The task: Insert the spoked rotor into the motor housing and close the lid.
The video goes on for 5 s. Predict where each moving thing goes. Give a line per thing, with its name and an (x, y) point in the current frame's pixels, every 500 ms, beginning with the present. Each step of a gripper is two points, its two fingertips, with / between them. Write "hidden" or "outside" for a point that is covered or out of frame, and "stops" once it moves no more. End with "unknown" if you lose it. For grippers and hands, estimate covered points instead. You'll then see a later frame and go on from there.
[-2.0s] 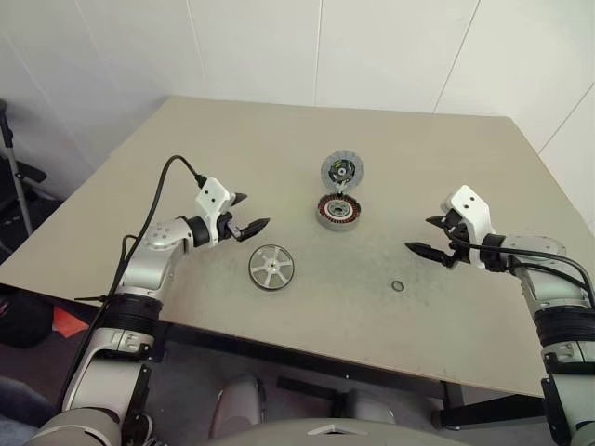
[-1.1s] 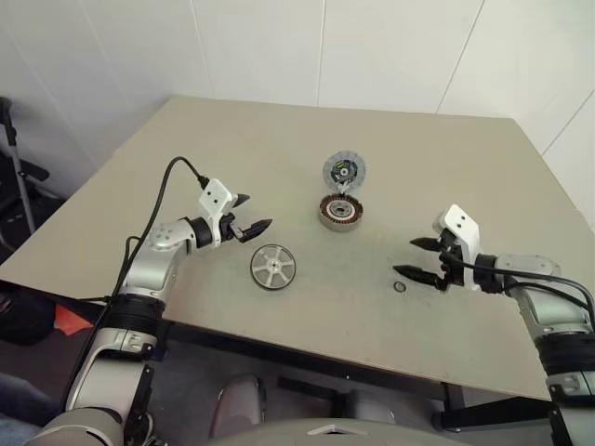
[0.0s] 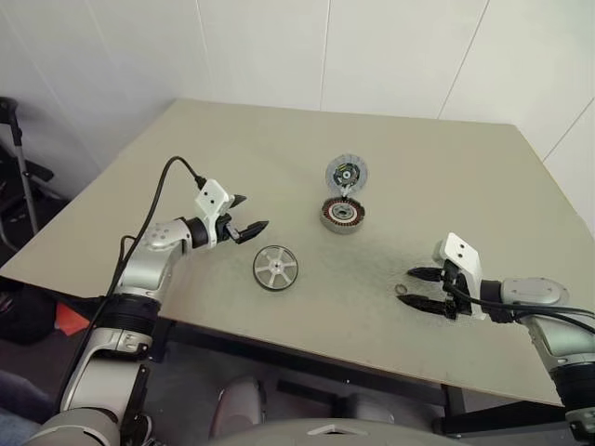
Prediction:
small metal ring: (401, 290) (401, 288) (403, 277) (414, 246) (418, 237) (418, 236) (418, 236) (415, 234) stops
left gripper: (269, 221)/(246, 198) (267, 221)/(244, 197) (267, 221)/(244, 197) (266, 221)/(244, 197) (269, 222)/(246, 198) (273, 223)/(251, 199) (278, 225)/(256, 201) (274, 229)/(252, 206) stops
right gripper: (396, 296)/(406, 272) (398, 293)/(405, 272) (401, 282)/(404, 272) (412, 249)/(416, 241) (396, 239)/(400, 228) (364, 236)/(367, 221) (333, 232)/(334, 213) (331, 228)/(332, 209) (329, 221)/(331, 204) (331, 219)/(332, 203) (335, 220)/(337, 201)

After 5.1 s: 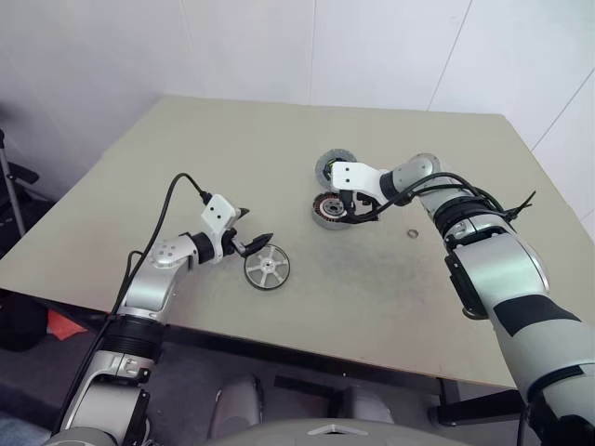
small metal ring: (412, 233) (412, 233) (412, 233) (411, 233) (409, 233) (409, 233) (418, 238) hidden hidden (422, 242) (422, 242)
motor housing with copper coils: (333, 211) (333, 211) (333, 211) (332, 211) (330, 213) (329, 213) (353, 223) (376, 247) (374, 263) stops
round grey lid with circuit board: (337, 168) (337, 168) (337, 168) (334, 169) (329, 171) (328, 171) (349, 179) (370, 200) (369, 213) stops
right gripper: (336, 220)/(338, 201) (337, 221)/(339, 199) (338, 236)/(337, 210) (335, 237)/(333, 213) (331, 230)/(330, 215) (329, 229)/(329, 215) (357, 241)/(355, 225) (381, 269)/(379, 249) (379, 295)/(374, 260) (392, 256)/(399, 220) (405, 231)/(424, 204)

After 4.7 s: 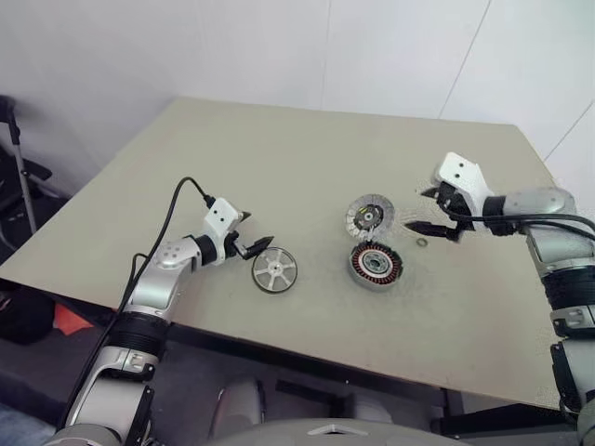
small metal ring: (422, 242) (422, 242) (422, 242) (424, 242) (421, 236) (402, 238) (380, 255) (376, 263) stops
right gripper: (403, 224)/(420, 193) (407, 236)/(427, 211) (411, 246)/(432, 227) (418, 243)/(428, 234) (416, 238)/(421, 231) (398, 241)/(402, 232) (377, 259)/(380, 249) (375, 266)/(377, 256) (374, 268)/(377, 253) (372, 267)/(377, 247) (378, 253)/(382, 243)

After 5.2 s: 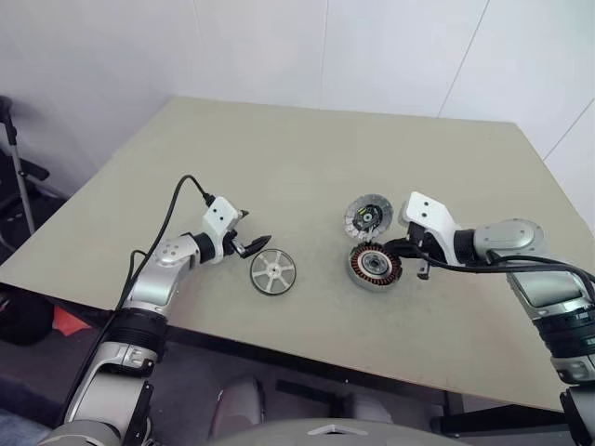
right gripper: (383, 247)/(385, 243) (373, 258)/(376, 255) (372, 260)/(375, 257) (371, 262)/(374, 258) (372, 260)/(375, 257) (378, 253)/(380, 249) (378, 249)/(381, 245) (370, 268)/(372, 263) (377, 245)/(380, 242) (372, 264)/(375, 260) (375, 258)/(377, 255)

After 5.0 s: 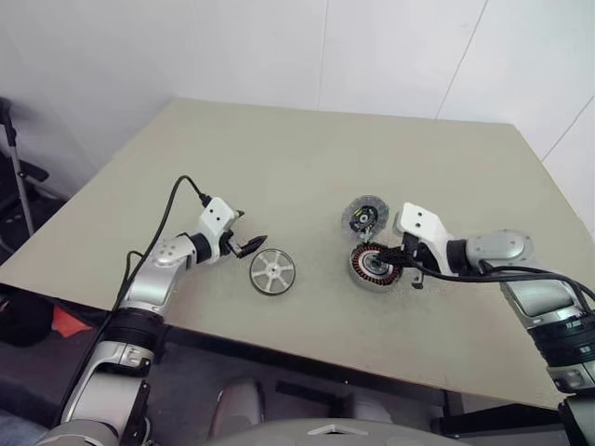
spoked metal rotor: (273, 272) (273, 272) (273, 272) (273, 272) (273, 272) (273, 274) (277, 279) (283, 282) (280, 280) (284, 284) (286, 259)
left gripper: (267, 236)/(244, 213) (268, 236)/(245, 213) (268, 236)/(245, 213) (268, 236)/(245, 213) (268, 236)/(245, 213) (266, 243)/(244, 222) (262, 259)/(240, 243) (261, 271)/(240, 260) (283, 282)/(272, 283) (290, 282)/(279, 285) (289, 255)/(280, 260)
right gripper: (375, 258)/(377, 255) (372, 260)/(375, 256) (372, 260)/(375, 256) (372, 260)/(375, 256) (373, 258)/(376, 254) (370, 250)/(373, 246) (374, 222)/(376, 219) (377, 200)/(378, 197) (373, 204)/(375, 201) (376, 204)/(377, 201) (390, 205)/(391, 202)

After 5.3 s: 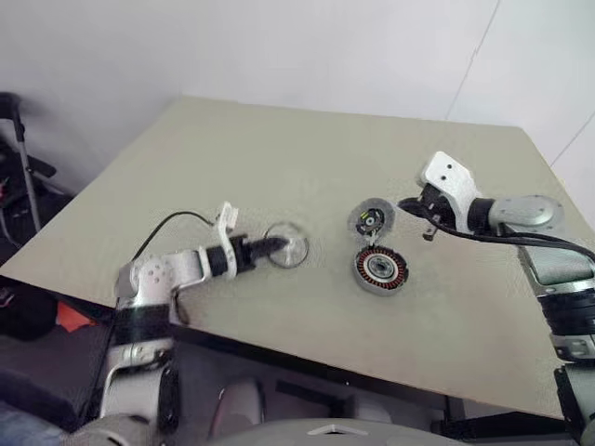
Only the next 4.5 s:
spoked metal rotor: (286, 245) (326, 244) (352, 253) (377, 260) (378, 262) (379, 259) (380, 259) (380, 258) (384, 262) (385, 266)
left gripper: (289, 242)/(280, 246) (326, 238)/(319, 243) (353, 246)/(344, 251) (379, 251)/(369, 256) (379, 254)/(370, 258) (379, 250)/(370, 255) (381, 250)/(371, 255) (381, 249)/(372, 254) (384, 253)/(374, 258) (389, 248)/(373, 262)
right gripper: (397, 205)/(399, 203) (446, 205)/(448, 201) (448, 205)/(451, 202) (448, 206)/(451, 203) (447, 207)/(450, 203) (445, 209)/(448, 205) (443, 211)/(446, 208) stops

